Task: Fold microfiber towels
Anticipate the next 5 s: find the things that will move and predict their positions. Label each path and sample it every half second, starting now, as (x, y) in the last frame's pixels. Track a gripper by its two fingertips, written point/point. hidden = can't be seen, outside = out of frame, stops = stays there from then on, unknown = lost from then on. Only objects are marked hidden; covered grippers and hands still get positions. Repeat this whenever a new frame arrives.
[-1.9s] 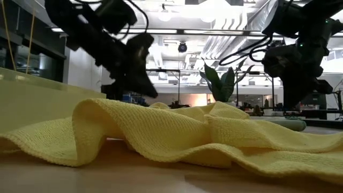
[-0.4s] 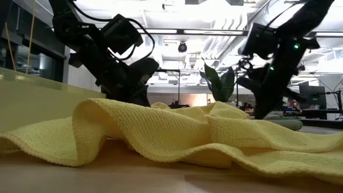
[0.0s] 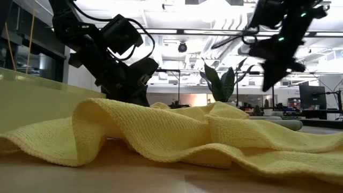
robot's left gripper: (157, 120)/(157, 120) (158, 119)/(158, 119) (158, 119)/(158, 119) (158, 120)/(158, 120) (162, 86)/(162, 86) (145, 86)/(146, 84) (139, 92)/(142, 87) (143, 88)/(146, 83) (145, 86)/(148, 81) (145, 86)/(149, 80) (145, 82)/(149, 76)
robot's right gripper: (265, 92)/(265, 92) (284, 121)/(284, 121) (260, 111)/(260, 111) (262, 100)/(262, 100) (264, 89)/(264, 89) (258, 79)/(259, 81) (277, 93)/(283, 99) (277, 112)/(290, 116) (276, 124)/(288, 128) (271, 127)/(283, 132) (272, 119)/(272, 119)

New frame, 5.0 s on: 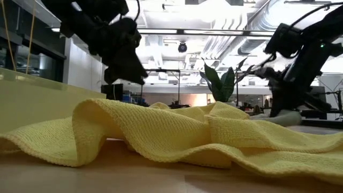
green microfiber towel: (232, 122) (240, 117) (248, 111) (249, 109) (239, 112) (231, 114) (231, 114) (231, 115) (231, 115) (233, 115) (234, 115)
robot's left gripper: (145, 82)/(149, 76) (146, 49)/(149, 42) (148, 52)/(150, 44) stops
robot's right gripper: (272, 119)/(272, 119) (300, 74)/(300, 74) (271, 74)/(271, 74) (238, 81)/(238, 81) (216, 94)/(216, 94) (207, 103)/(211, 105) (218, 67)/(227, 73) (261, 76)/(269, 79) (243, 104)/(244, 104) (262, 107)/(262, 107) (258, 83)/(258, 83)

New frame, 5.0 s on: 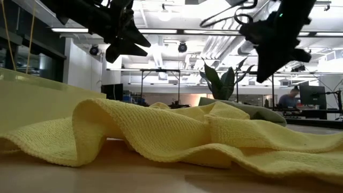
green microfiber towel: (234, 115) (244, 117) (254, 117) (253, 117) (252, 117) (252, 117) (252, 117) (252, 116) (232, 103) (208, 74) (190, 61)
robot's left gripper: (147, 54)/(150, 47) (147, 54)/(150, 47) (147, 54)/(150, 47) (147, 54)/(150, 47) (147, 54)/(150, 47) (145, 17)/(145, 6) (140, 9)/outside (140, 11)/outside outside outside (143, 11)/outside
robot's right gripper: (258, 83)/(258, 83) (269, 121)/(269, 121) (242, 92)/(242, 92) (218, 123)/(218, 123) (217, 93)/(217, 93) (273, 93)/(279, 95) (269, 122)/(291, 129) (272, 125)/(284, 129) (246, 97)/(246, 97) (207, 38)/(207, 38) (190, 22)/(190, 22)

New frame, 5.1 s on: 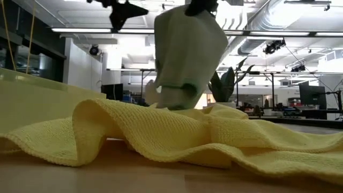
green microfiber towel: (186, 59) (183, 56) (182, 59) (163, 54) (133, 45) (102, 37) (59, 16) (23, 15) (19, 38) (13, 67) (24, 78)
robot's left gripper: (148, 13)/outside (170, 13)/outside (177, 30)/(170, 6) (173, 37)/(168, 25) (165, 29)/(164, 28) (115, 10)/(115, 10) outside outside outside (36, 39)/(36, 39) (39, 55)/(39, 55)
robot's right gripper: (189, 18)/(189, 18) (186, 13)/(186, 13) (184, 15)/(184, 15) (183, 14)/(183, 14) (183, 17)/(183, 17) (209, 24)/(209, 26) (223, 39)/(225, 41) (230, 49)/(232, 51) (227, 49)/(230, 52) (225, 48)/(228, 51) (224, 47)/(228, 50)

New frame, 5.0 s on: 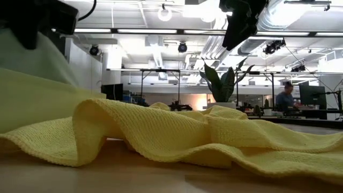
green microfiber towel: (24, 78) (24, 92) (24, 106) (24, 108) stops
robot's left gripper: (39, 55)/(39, 55) (29, 78)/(29, 78) (26, 87)/(26, 83) (70, 56)/(69, 47) (55, 92)/(55, 92) (59, 109)/(59, 109) (88, 25)/(88, 25) (111, 12)/(111, 11) (130, 1)/outside stops
robot's right gripper: (224, 47)/(228, 50) (221, 45)/(225, 49) (221, 45)/(225, 49) (220, 45)/(225, 49) (220, 45)/(225, 49) (220, 45)/(225, 49) (220, 45)/(225, 49) (227, 37)/(231, 41) (214, 16)/(217, 26) (218, 6)/(219, 19) (221, 1)/(220, 17)

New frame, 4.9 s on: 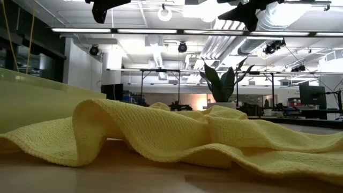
yellow microfiber towel: (182, 138) (182, 138) (182, 138) (182, 138) (182, 138) (183, 138) (186, 138) (196, 117) (213, 102) (237, 92) (232, 91)
robot's left gripper: outside outside outside outside outside (130, 0)/outside (130, 3)/outside (135, 1)/outside (164, 17)/(165, 9) outside (169, 43)/(171, 36)
robot's right gripper: (218, 2)/(218, 16) outside/(262, 13) outside outside outside outside outside (305, 49)/(305, 49) (267, 19)/(267, 19) outside (229, 13)/(229, 13)

